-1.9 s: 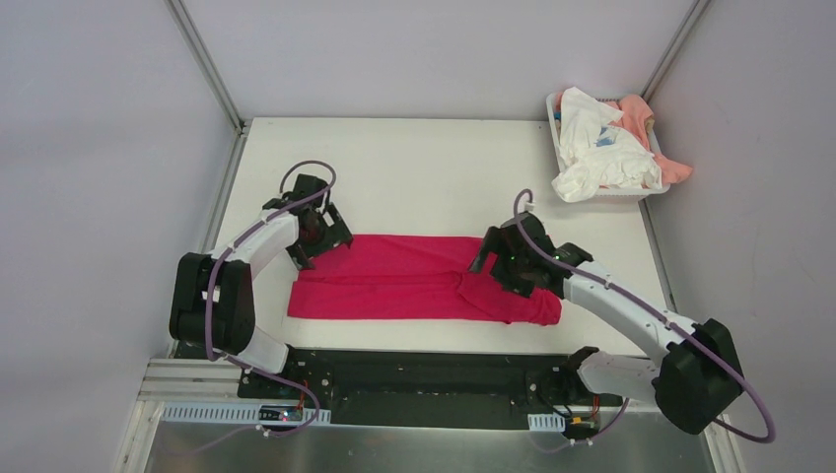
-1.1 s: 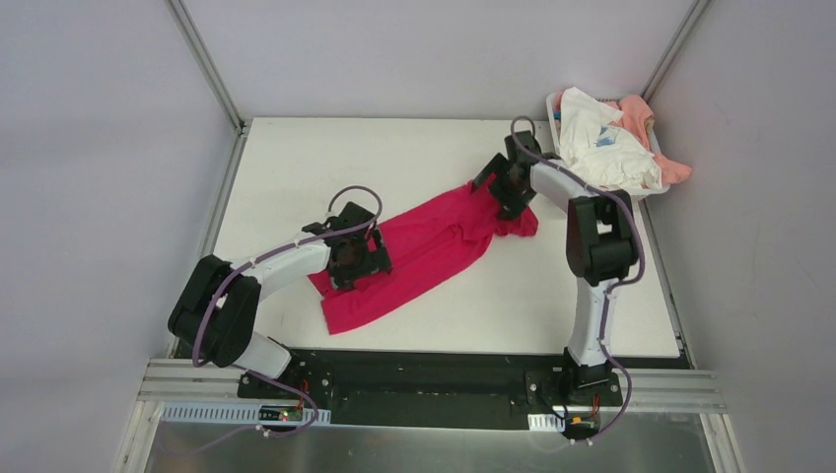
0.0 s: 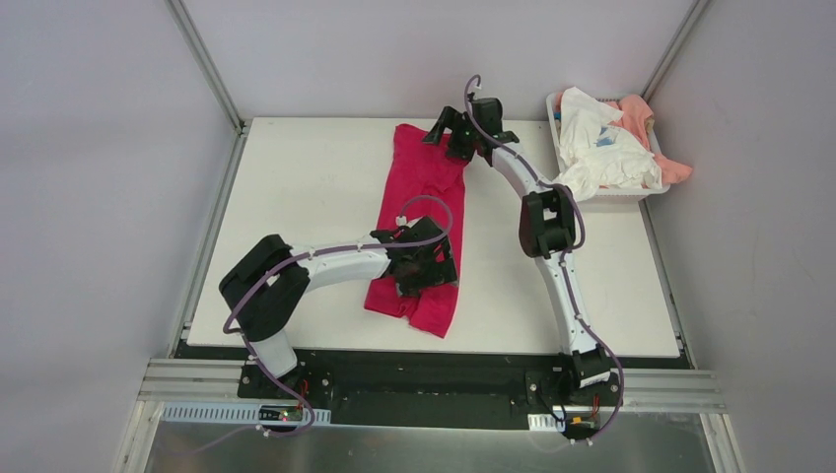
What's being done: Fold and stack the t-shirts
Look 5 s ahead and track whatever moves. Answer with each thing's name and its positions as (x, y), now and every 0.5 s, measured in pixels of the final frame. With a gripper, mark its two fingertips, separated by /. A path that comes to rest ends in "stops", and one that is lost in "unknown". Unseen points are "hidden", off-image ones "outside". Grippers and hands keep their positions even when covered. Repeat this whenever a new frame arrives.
red t-shirt: (422, 229) (422, 229) (422, 229) (422, 229) (422, 233) (422, 236) (421, 240) (422, 233) (423, 212) (423, 206) (422, 205)
robot's left gripper: (421, 293)/(457, 284) (409, 271)/(446, 265) (342, 300)/(377, 289) (357, 303)/(371, 298) (368, 310)/(369, 310) (370, 319)/(370, 319) (374, 337)/(375, 337) (380, 296)/(380, 296) (382, 235)/(383, 235) (384, 216)/(385, 216) (385, 210)/(385, 210)
robot's right gripper: (425, 141)/(447, 152) (449, 115)/(478, 123) (455, 254)/(488, 265) (440, 294)/(472, 304) (437, 322)/(461, 328) (446, 330)/(453, 333) (456, 347)/(456, 347) (453, 303)/(453, 303) (457, 247)/(457, 247) (457, 227)/(457, 227) (456, 221)/(456, 221)

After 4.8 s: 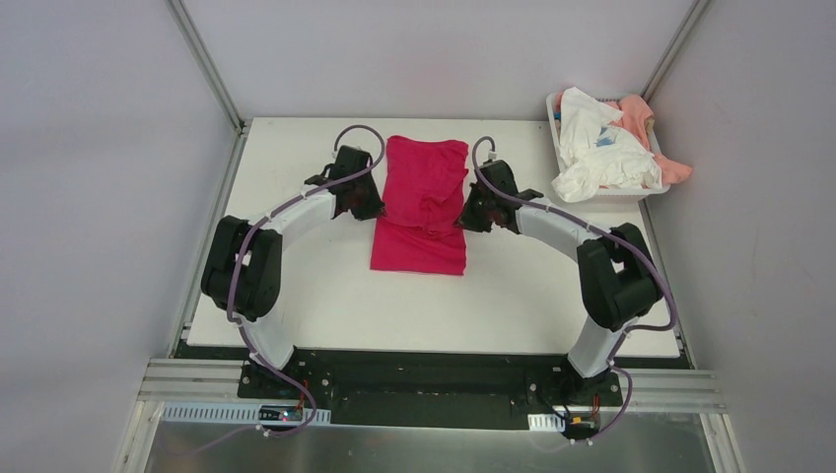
red t-shirt: (422, 205) (422, 205) (422, 205) (422, 205) (422, 205) (422, 205) (422, 205) (422, 205) (423, 205) (417, 227) (423, 257)
robot's left gripper: (384, 212)/(385, 212) (382, 209)/(386, 207) (366, 203)/(394, 186) (355, 236)/(384, 220) (343, 262)/(373, 245) (341, 267)/(371, 250) (358, 265)/(379, 254) (374, 261)/(378, 259) (377, 261)/(378, 260) (369, 281)/(369, 281) (358, 288)/(359, 288)
robot's right gripper: (457, 224)/(457, 224) (454, 216)/(456, 218) (454, 183)/(476, 205) (446, 215)/(472, 232) (385, 209)/(411, 220) (403, 175)/(430, 187) (447, 249)/(476, 264) (455, 261)/(477, 276) (456, 267)/(460, 270) (453, 287)/(453, 287) (460, 320)/(460, 320)

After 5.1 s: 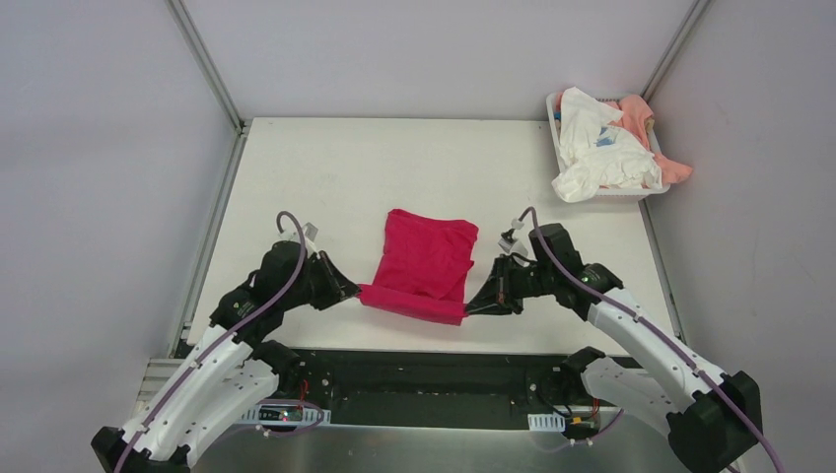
red t-shirt: (425, 265) (424, 260) (423, 254) (424, 251) (426, 248) (425, 248) (425, 248) (423, 244) stops
robot's left gripper: (357, 287)/(358, 287) (365, 242)/(365, 241) (376, 213)/(376, 213) (383, 206)/(384, 206) (383, 207)/(394, 202) (388, 206)/(418, 193) (404, 207)/(434, 196) (393, 211)/(422, 198) (369, 218)/(402, 206) (360, 243)/(387, 233) (389, 237)/(389, 237)
robot's right gripper: (466, 310)/(466, 310) (476, 264)/(476, 264) (482, 244)/(482, 244) (481, 234)/(481, 234) (479, 224)/(483, 229) (472, 207)/(491, 231) (453, 210)/(471, 234) (452, 198)/(471, 221) (472, 187)/(496, 208) (491, 235)/(515, 256) (498, 235)/(523, 255)

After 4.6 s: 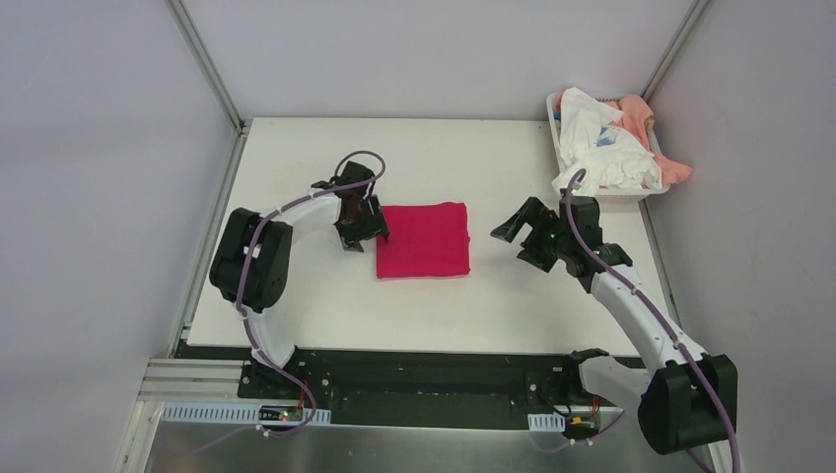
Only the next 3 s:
red t-shirt: (422, 240) (426, 238) (381, 207) (336, 176) (301, 154) stops
robot's left gripper: (364, 248)/(386, 239) (389, 234)/(390, 234) (346, 191)/(347, 191) (280, 152)/(281, 152) (258, 140)/(259, 140) (237, 134)/(269, 127) (276, 142)/(313, 127)
robot's right gripper: (494, 232)/(518, 253) (498, 236)/(525, 256) (504, 240)/(532, 259) (508, 242)/(537, 260) (511, 244)/(540, 262) stops

